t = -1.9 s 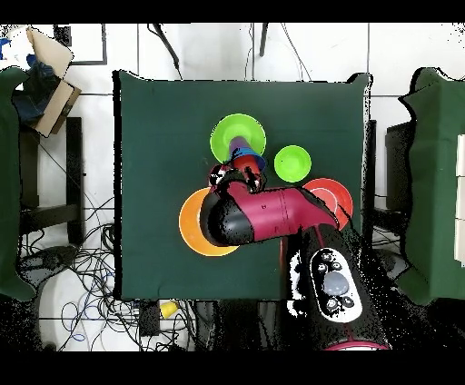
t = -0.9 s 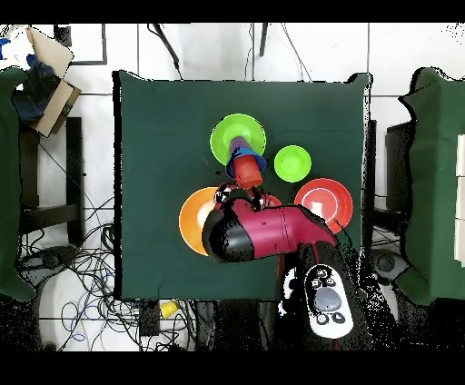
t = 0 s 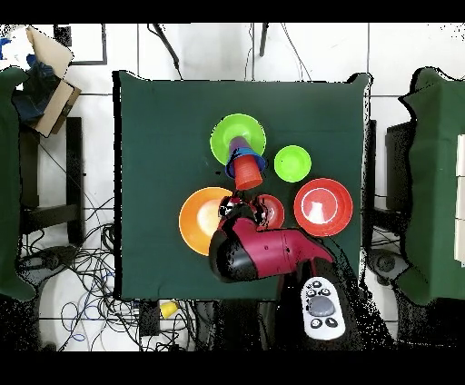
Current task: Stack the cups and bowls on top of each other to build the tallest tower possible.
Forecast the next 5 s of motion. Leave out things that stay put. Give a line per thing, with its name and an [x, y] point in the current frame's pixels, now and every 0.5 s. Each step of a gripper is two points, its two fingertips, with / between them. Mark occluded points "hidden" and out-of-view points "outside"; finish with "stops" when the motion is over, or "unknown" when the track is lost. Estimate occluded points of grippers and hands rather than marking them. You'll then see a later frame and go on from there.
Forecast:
blue bowl: [246, 163] [246, 163] [246, 163] [246, 163] [247, 162] [246, 162] [247, 159] [248, 150] [248, 148] [249, 149] [254, 154]
red cup: [247, 172] [247, 172] [247, 172] [247, 172] [248, 172] [246, 170] [244, 165] [241, 152] [240, 146] [243, 147] [251, 155]
gripper: [238, 190]/[252, 194] [234, 190]/[248, 193] [233, 189]/[247, 193] [228, 183]/[242, 187] [225, 177]/[239, 180] [225, 165]/[240, 169] [226, 151]/[241, 155] [221, 136]/[236, 140] [220, 127]/[235, 131] [223, 129]/[238, 134] [231, 137]/[246, 142]

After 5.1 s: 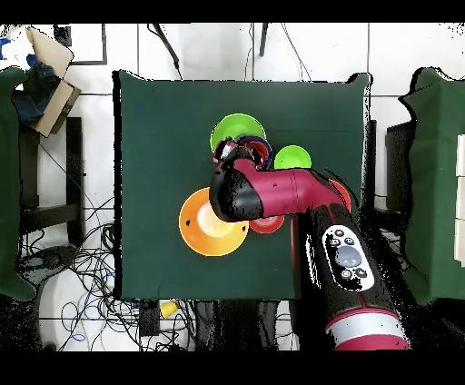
blue bowl: [254, 154] [252, 153] [248, 151] [248, 151] [250, 153] [251, 156] [249, 161] [247, 162] stops
red cup: [252, 155] [250, 154] [245, 152] [245, 152] [246, 154] [249, 160] [250, 168] [248, 171] stops
gripper: [232, 137]/[247, 142] [230, 136]/[245, 142] [226, 132]/[240, 138] [225, 132]/[240, 137] [226, 134]/[241, 140] [229, 140]/[244, 146] [228, 140]/[243, 145] [225, 140]/[240, 146] [224, 139]/[239, 145] [227, 148]/[242, 154] [221, 173]/[236, 178]

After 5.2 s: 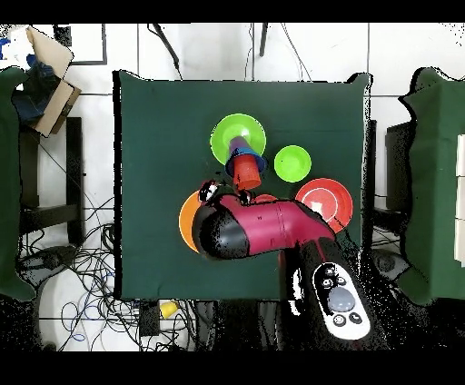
blue bowl: [245, 163] [246, 162] [247, 162] [247, 162] [247, 162] [247, 162] [248, 162] [248, 161] [250, 155] [250, 145] [243, 141]
red cup: [246, 172] [246, 172] [247, 171] [247, 171] [248, 171] [248, 171] [247, 171] [247, 169] [250, 159] [248, 145] [238, 140]
gripper: [219, 178]/[234, 183] [214, 181]/[229, 185] [222, 186]/[237, 190] [235, 188]/[249, 193] [237, 179]/[251, 184] [233, 173]/[247, 178] [229, 169]/[243, 173] [227, 160]/[241, 164] [232, 142]/[246, 147] [230, 126]/[245, 131] [215, 128]/[229, 134]

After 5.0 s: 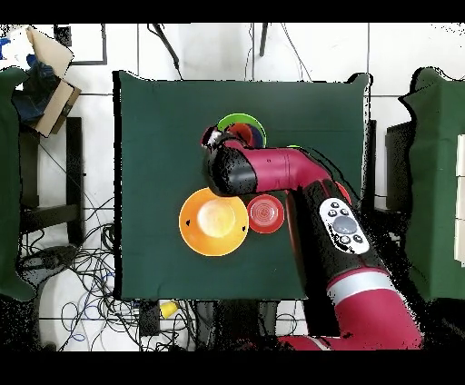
purple cup: [241, 141] [235, 151] [234, 151] [236, 147] [238, 145] [239, 144] [239, 144] [240, 142] stops
blue bowl: [243, 141] [230, 156] [229, 156] [235, 150] [240, 146] [243, 145] [243, 145] [244, 142] [244, 139] stops
red cup: [238, 140] [225, 158] [224, 157] [233, 152] [240, 148] [243, 147] [243, 147] [245, 143] [245, 139] [243, 139] [247, 137]
gripper: [215, 128]/[229, 134] [206, 137]/[220, 144] [208, 136]/[222, 142] [222, 133]/[237, 138] [233, 130]/[247, 136] [232, 130]/[247, 135] [232, 128]/[246, 133] [230, 121]/[244, 127] [227, 118]/[241, 124] [223, 120]/[237, 127] [227, 118]/[241, 124]

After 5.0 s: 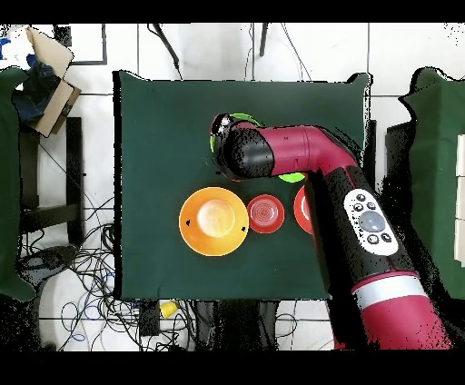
blue bowl: [246, 137] [254, 137] [256, 136] [251, 135] [249, 138] [254, 143] [260, 148] stops
red cup: [247, 137] [258, 138] [260, 137] [255, 136] [253, 139] [260, 145] [269, 152] stops
gripper: [227, 118]/[241, 124] [237, 116]/[251, 124] [235, 114]/[249, 121] [229, 112]/[243, 119] [226, 116]/[240, 123] [235, 121]/[249, 128] [262, 133]/[275, 141] [258, 145]/[271, 152] [242, 152]/[255, 158] [255, 152]/[268, 158] [276, 154]/[289, 160]

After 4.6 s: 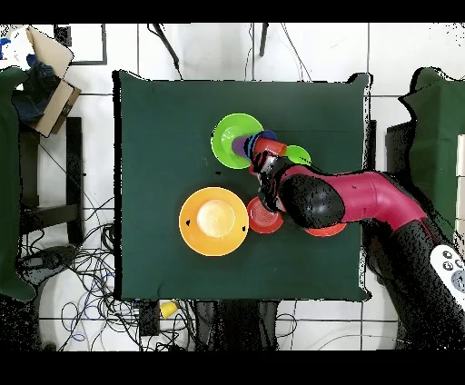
gripper: [258, 152]/[272, 158] [278, 154]/[290, 161] [273, 149]/[285, 156] [249, 143]/[261, 151] [245, 144]/[257, 150] [256, 138]/[269, 144] [267, 139]/[279, 145] [274, 144]/[286, 150] [269, 149]/[280, 154] [254, 148]/[265, 154] [245, 147]/[257, 152]

